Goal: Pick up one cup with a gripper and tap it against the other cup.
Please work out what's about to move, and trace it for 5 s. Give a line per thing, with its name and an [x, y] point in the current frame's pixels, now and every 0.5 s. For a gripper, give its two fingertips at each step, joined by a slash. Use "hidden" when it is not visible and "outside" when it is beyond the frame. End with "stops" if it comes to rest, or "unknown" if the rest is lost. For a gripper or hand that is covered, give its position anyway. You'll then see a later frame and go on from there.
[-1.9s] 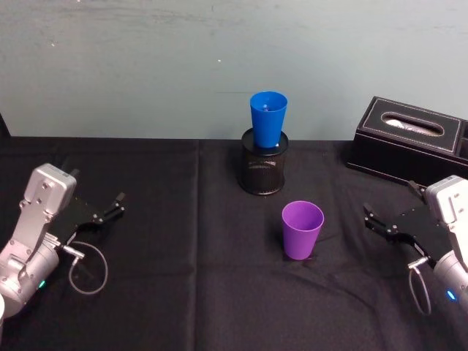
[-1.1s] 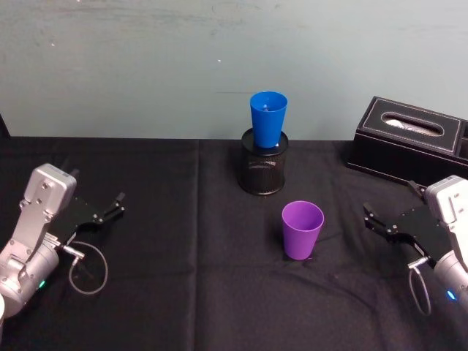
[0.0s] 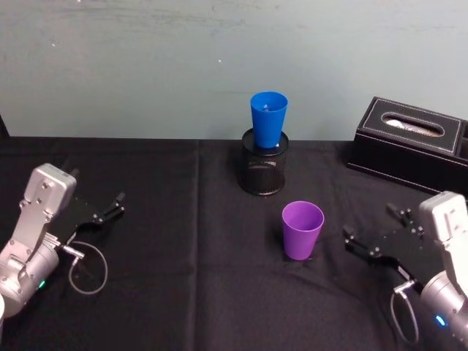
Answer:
purple plastic cup: [302, 230] [302, 230] [302, 230] [302, 230] [302, 230] [302, 230] [304, 229] [304, 228] [304, 226] [308, 216] [316, 200]
robot's right gripper: [346, 231]/[387, 210] [317, 249]/[356, 225] [299, 249]/[338, 225] [290, 240]/[328, 217] [285, 233]/[323, 211] [283, 233]/[321, 211] [285, 231]/[317, 212] [287, 230]/[316, 213] [288, 229]/[316, 213] [288, 220]/[317, 203] [299, 199]/[329, 182]

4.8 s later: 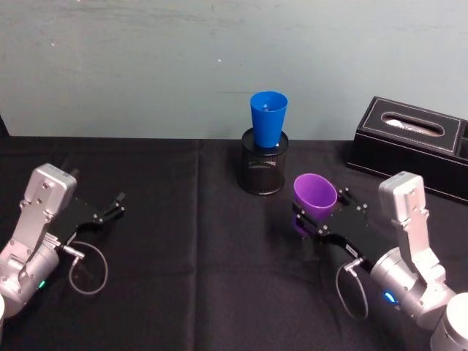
purple plastic cup: [314, 204] [319, 194] [325, 184] [331, 173] [331, 173] [329, 165] [316, 156] [308, 145] [302, 138] [297, 132] [292, 130]
robot's right gripper: [295, 206]/[325, 189] [304, 188]/[334, 172] [313, 176]/[344, 159] [311, 176]/[343, 159] [311, 177]/[343, 160] [310, 167]/[341, 151] [297, 157]/[327, 142] [291, 142]/[320, 128] [283, 137]/[312, 122] [279, 132]/[307, 117] [275, 131]/[302, 115]

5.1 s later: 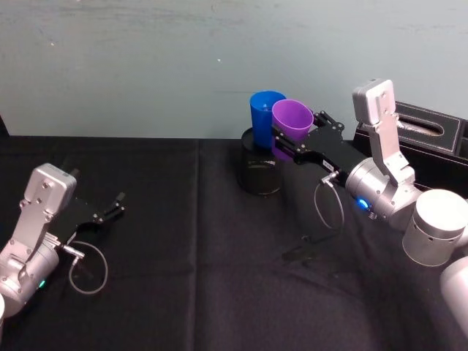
purple plastic cup: [291, 129] [287, 127] [286, 124] [287, 121] [291, 128] [294, 136] [297, 142] [295, 146] [293, 149] [294, 164] [295, 188]
robot's right gripper: [274, 130]/[301, 114] [270, 129]/[297, 112] [269, 124]/[296, 108] [270, 121]/[297, 105] [273, 129]/[300, 113] [280, 142]/[308, 126] [280, 143]/[308, 126] [280, 142]/[307, 126] [278, 143]/[306, 126] [273, 170]/[300, 153] [277, 194]/[306, 178]

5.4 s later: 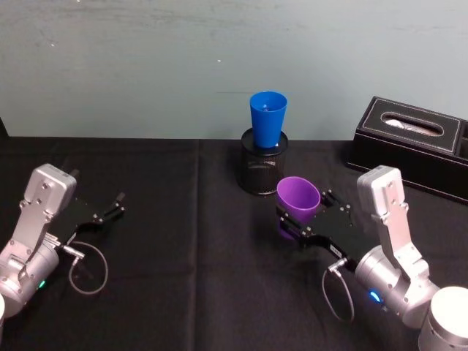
purple plastic cup: [297, 207] [299, 217] [301, 225] [300, 227] stops
robot's right gripper: [279, 209]/[309, 192] [283, 221]/[313, 205] [284, 227]/[313, 211] [282, 230]/[310, 214] [281, 231]/[312, 213] [278, 233]/[316, 211] [278, 232]/[316, 210] [275, 227]/[313, 204] [276, 218]/[315, 195] [277, 206]/[318, 183] [278, 206]/[318, 183]

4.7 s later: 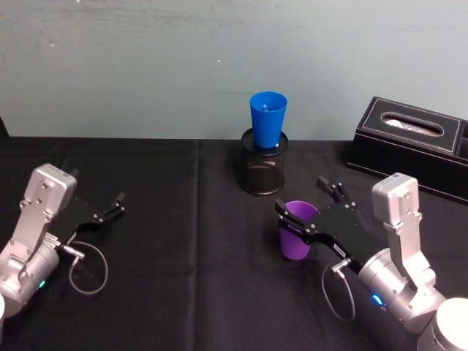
robot's right gripper: [277, 206]/[318, 183] [277, 207]/[318, 184] [277, 207]/[318, 184] [277, 207]/[318, 184] [289, 199]/[330, 178] [327, 183]/[371, 171] [345, 189]/[390, 180] [346, 200]/[390, 192] stops

